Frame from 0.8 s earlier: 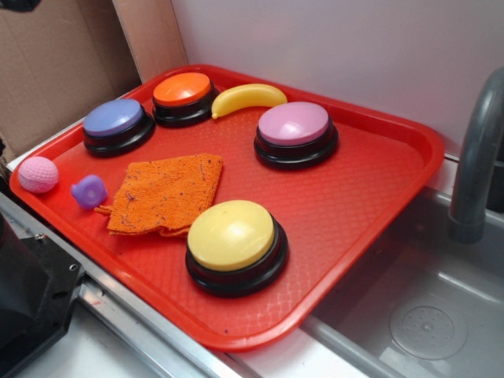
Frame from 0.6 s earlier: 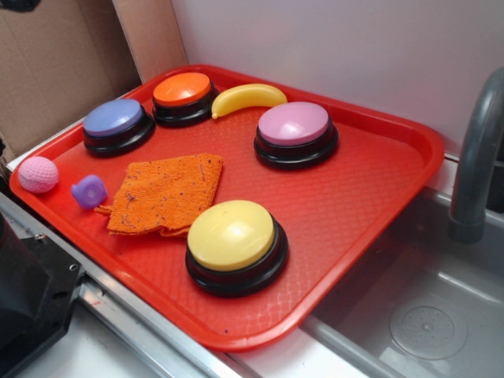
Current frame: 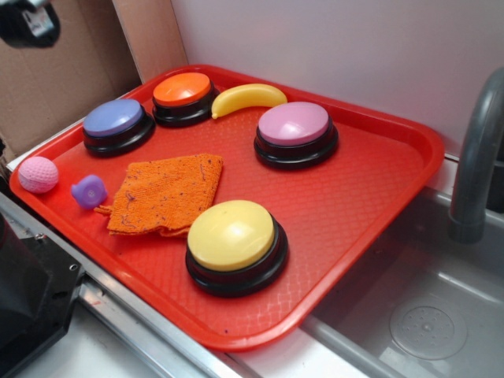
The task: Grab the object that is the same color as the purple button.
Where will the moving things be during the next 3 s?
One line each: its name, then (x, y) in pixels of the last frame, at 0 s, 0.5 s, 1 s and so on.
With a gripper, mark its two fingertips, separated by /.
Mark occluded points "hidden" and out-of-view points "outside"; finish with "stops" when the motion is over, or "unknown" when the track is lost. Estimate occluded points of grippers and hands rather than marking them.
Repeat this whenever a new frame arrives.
small purple toy: (89, 192) (89, 192) (89, 192) (89, 192) (91, 192) (94, 171) (113, 124)
robot's right gripper: outside/(47, 45) (30, 134)/(91, 129) (47, 174)/(106, 165) (62, 185)/(119, 179) (78, 196)/(116, 192) (83, 196)/(111, 194) (107, 129)/(133, 127)

